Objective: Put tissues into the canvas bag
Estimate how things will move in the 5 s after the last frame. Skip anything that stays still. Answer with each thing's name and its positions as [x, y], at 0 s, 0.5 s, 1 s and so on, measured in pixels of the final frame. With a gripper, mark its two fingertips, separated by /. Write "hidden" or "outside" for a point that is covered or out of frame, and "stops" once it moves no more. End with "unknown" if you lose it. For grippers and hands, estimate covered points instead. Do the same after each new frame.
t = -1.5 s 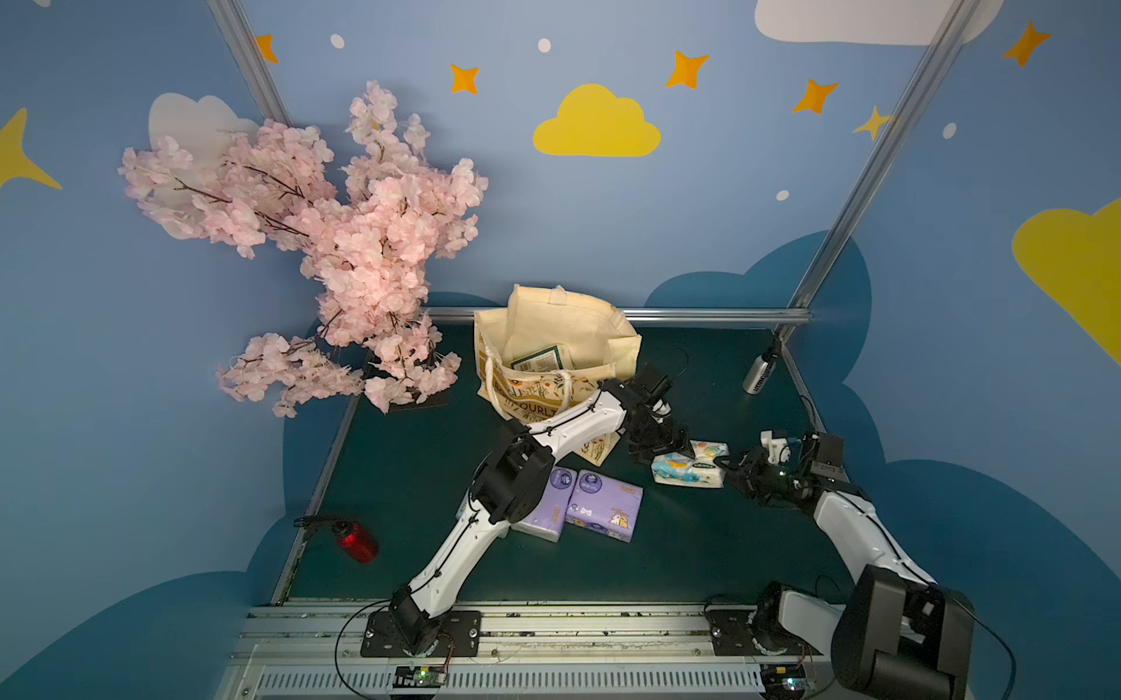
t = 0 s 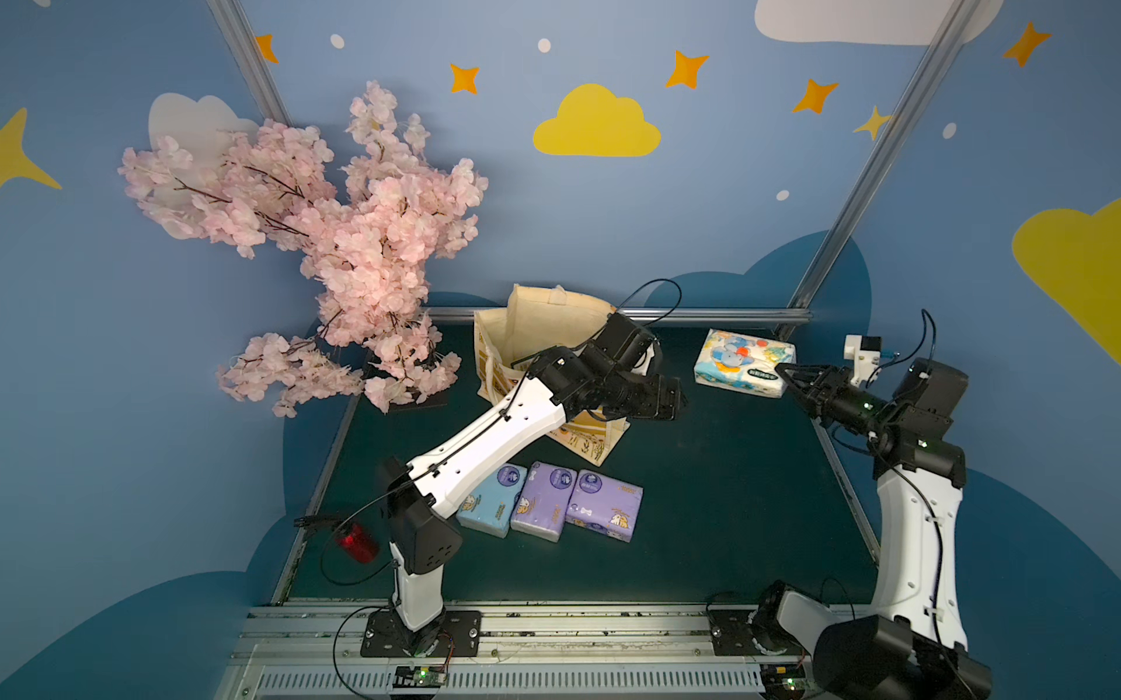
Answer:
multicolored tissue pack: [744, 362] [661, 329] [578, 296] [555, 357] [543, 366] [536, 370] stops
left gripper: [687, 401]/[678, 415] [604, 385]/[598, 397] [522, 369]/[518, 380] [515, 369]/[511, 380] [521, 372]/[518, 382] [544, 406]/[537, 419] [583, 467]/[575, 482] [608, 495]/[599, 510] [619, 501]/[611, 514] [628, 498]/[619, 511] [633, 494]/[625, 508]
right gripper: [776, 367]/[781, 378] [689, 325]/[695, 334] [603, 282]/[608, 290] [560, 334]/[567, 343] [563, 325]/[574, 336] [590, 334]/[602, 344] [639, 412]/[650, 424] [660, 475]/[670, 488] [659, 502]/[668, 513] stops

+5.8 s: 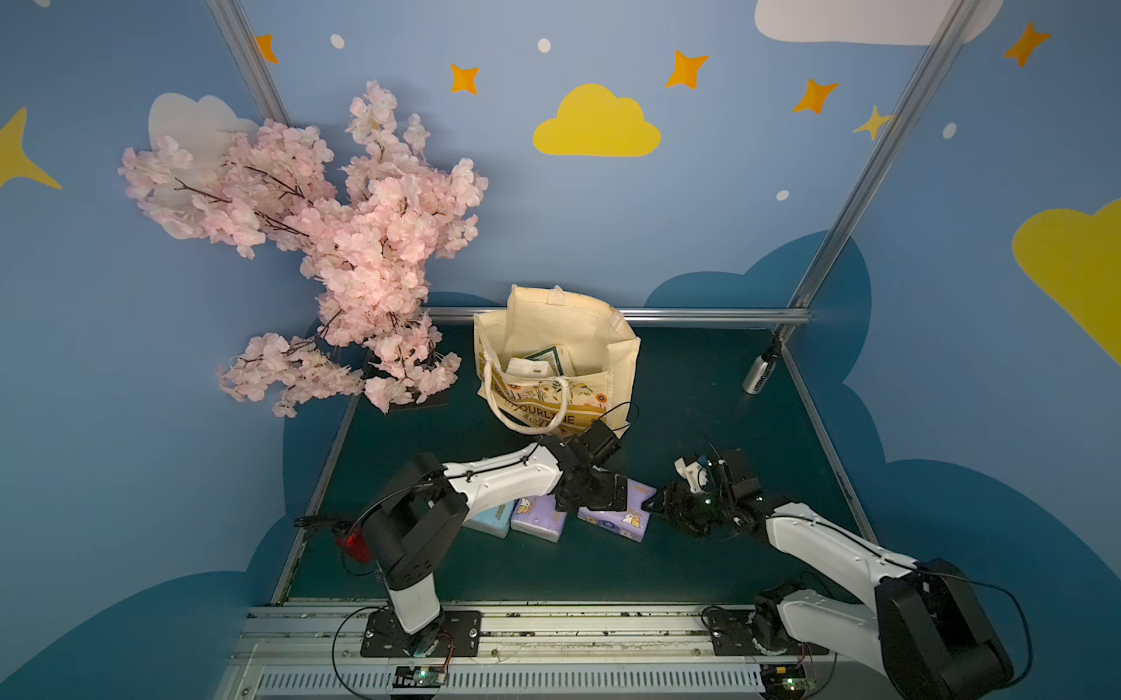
purple tissue pack: [617, 504] [639, 490] [641, 486] [642, 485] [642, 483] [643, 481] [642, 479] [650, 473] [674, 455] [695, 419] [672, 380]
left gripper: [627, 495]/[620, 509] [650, 480]/[641, 495] [645, 474]/[636, 490] [648, 475]/[638, 491] [651, 476]/[640, 491] [653, 475]/[640, 491] [649, 470]/[636, 486] [642, 464]/[632, 478] [631, 456]/[624, 469] [614, 440]/[607, 456] [589, 419]/[582, 435]
right gripper: [641, 504]/[653, 514] [655, 481]/[667, 495] [667, 480]/[676, 494] [662, 476]/[672, 490] [656, 473]/[667, 487] [652, 471]/[664, 484] [656, 470]/[666, 482] [668, 467]/[676, 479] [695, 454]/[701, 464] [717, 421]/[723, 432] [694, 381]/[699, 391]

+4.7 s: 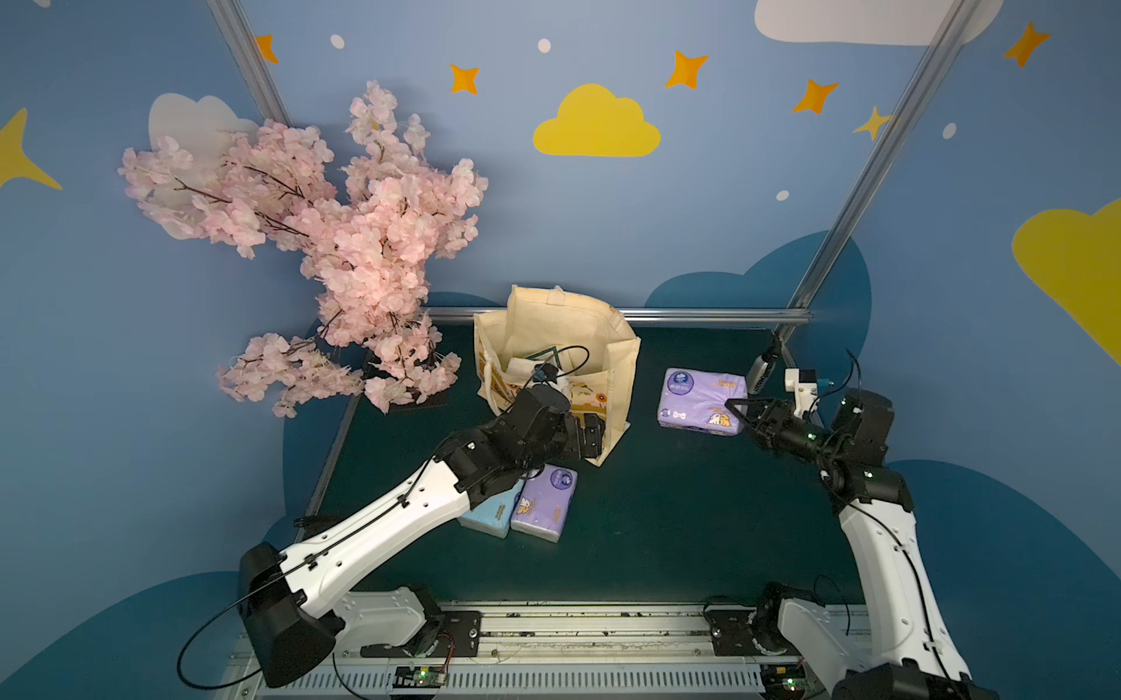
purple tissue pack: [702, 401] [651, 366] [600, 331] [554, 310] [533, 344] [523, 361] stops
left gripper: [606, 430]/[599, 448] [578, 411]/[572, 427] [550, 392]/[544, 406] [523, 375]/[518, 388] [511, 372]/[506, 385] [509, 386]/[502, 402] [513, 441]/[508, 460] [527, 490]/[520, 506] [535, 511]/[530, 529] [542, 520]/[539, 540] [549, 516]/[547, 535]
right gripper: [725, 404]/[730, 415] [673, 365]/[679, 375] [621, 327]/[627, 336] [573, 303]/[579, 311] [554, 329]/[563, 336] [559, 323]/[571, 332] [576, 308]/[589, 320] [620, 383]/[632, 397] [597, 457]/[607, 469] [571, 489]/[581, 502] [556, 478]/[567, 491]

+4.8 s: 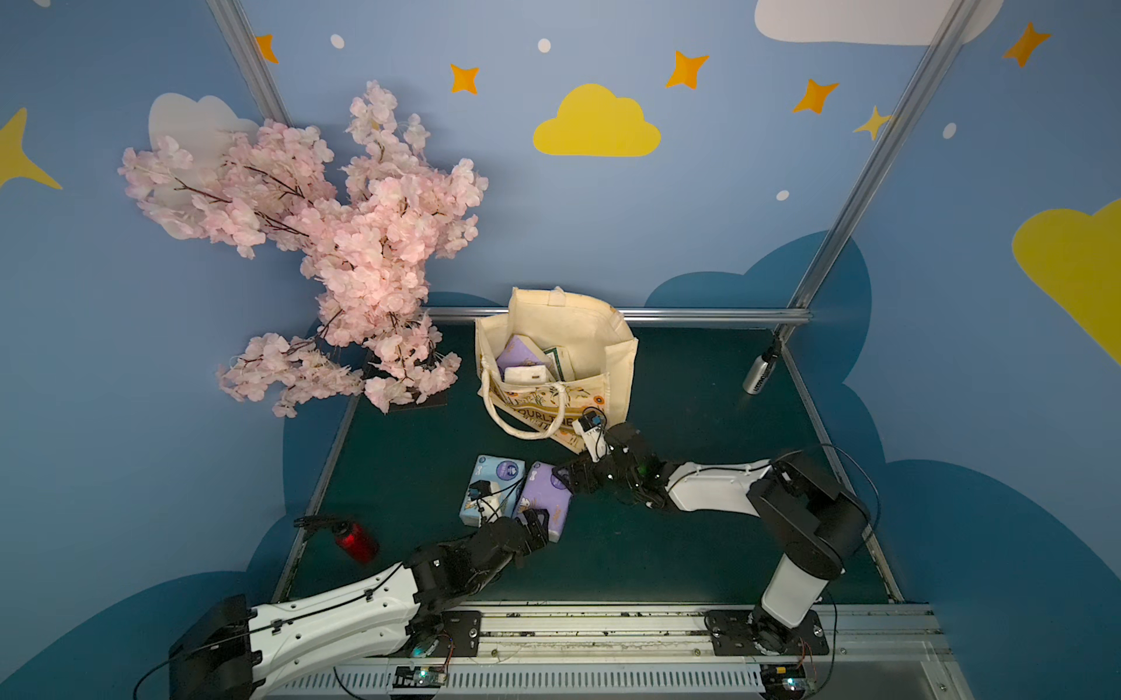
purple tissue pack: [545, 501] [546, 506] [563, 501] [580, 496] [583, 494] [583, 492] [581, 492] [578, 492] [576, 492] [587, 497] [610, 488]
left gripper: [546, 516]/[545, 535] [552, 514]/[550, 534] [563, 512]/[562, 531] [574, 510]/[574, 529] [582, 505]/[580, 524] [589, 498]/[586, 518] [584, 497]/[581, 516] [576, 497]/[575, 516] [582, 495]/[580, 514] [592, 490]/[587, 509] [566, 490]/[561, 509]
right gripper: [554, 471]/[564, 485] [559, 488]/[571, 501] [590, 491]/[600, 503] [621, 493]/[630, 505] [611, 491]/[621, 504] [610, 495]/[620, 507] [604, 487]/[615, 499] [597, 476]/[609, 488] [585, 473]/[597, 485] [601, 485]/[611, 495] [627, 478]/[635, 488]

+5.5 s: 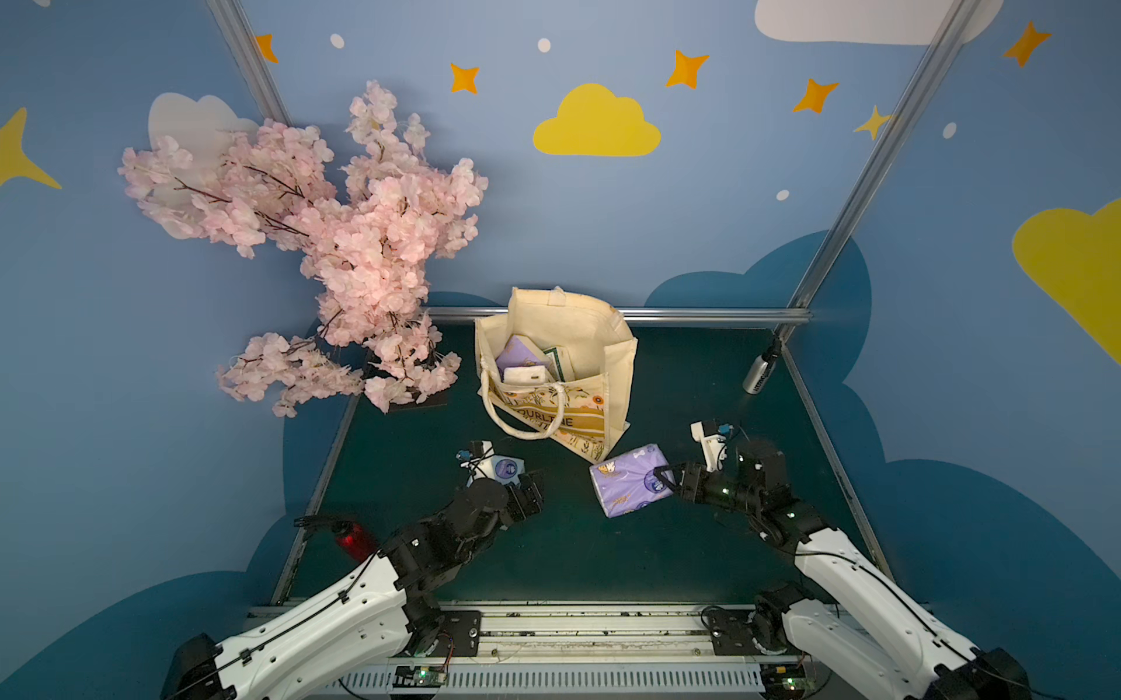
purple tissue pack: [632, 480] [650, 442] [647, 396] [596, 345] [554, 331] [569, 367] stops
light blue tissue pack: [494, 492] [494, 492] [494, 492] [494, 492] [494, 492] [494, 492] [494, 492] [494, 492] [514, 484] [524, 481] [524, 481]
left gripper: [540, 490]/[536, 509] [522, 480]/[521, 501] [505, 476]/[508, 497] [495, 481]/[498, 502] [489, 482]/[493, 503] [485, 483]/[489, 504] [491, 482]/[493, 502] [499, 480]/[498, 499] [527, 488]/[519, 504] [533, 487]/[523, 506] [508, 487]/[502, 506]
right gripper: [653, 471]/[659, 481] [675, 433]/[680, 444] [675, 387]/[680, 398] [621, 328]/[628, 338] [565, 306]/[573, 315] [551, 318]/[563, 329] [577, 350]/[589, 362] [605, 397]/[619, 410] [644, 448]/[656, 463] [634, 492]/[645, 505] [570, 496]/[582, 508]

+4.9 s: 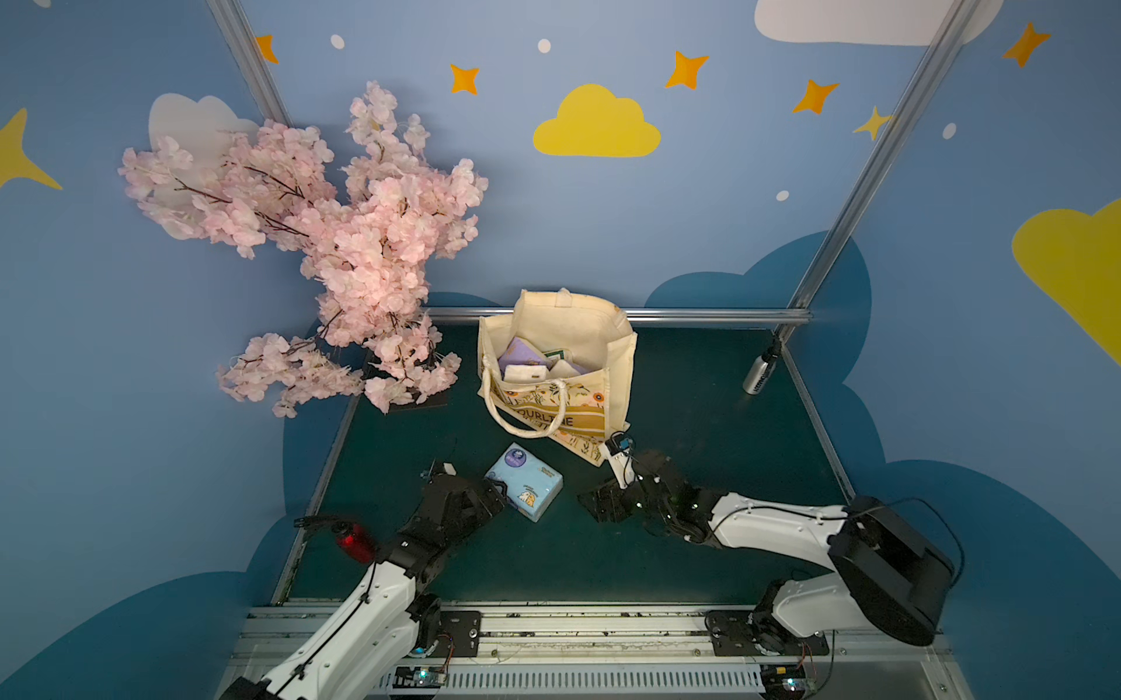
light blue tissue pack: [524, 481] [524, 481] [526, 490] [530, 499] [532, 502] [534, 502] [538, 501] [543, 502] [545, 494] stops
left gripper: [506, 488]/[501, 508] [515, 481]/[507, 500] [527, 475]/[516, 495] [527, 482]/[516, 502] [527, 489]/[515, 508] [534, 491]/[520, 509] [541, 488]/[525, 507] [550, 492]/[532, 509] [546, 476]/[531, 501] [552, 492]/[534, 509] [548, 488]/[534, 508]
right gripper: [576, 499]/[589, 511] [544, 484]/[557, 497] [533, 496]/[547, 508] [551, 505]/[563, 518] [557, 500]/[569, 514] stops

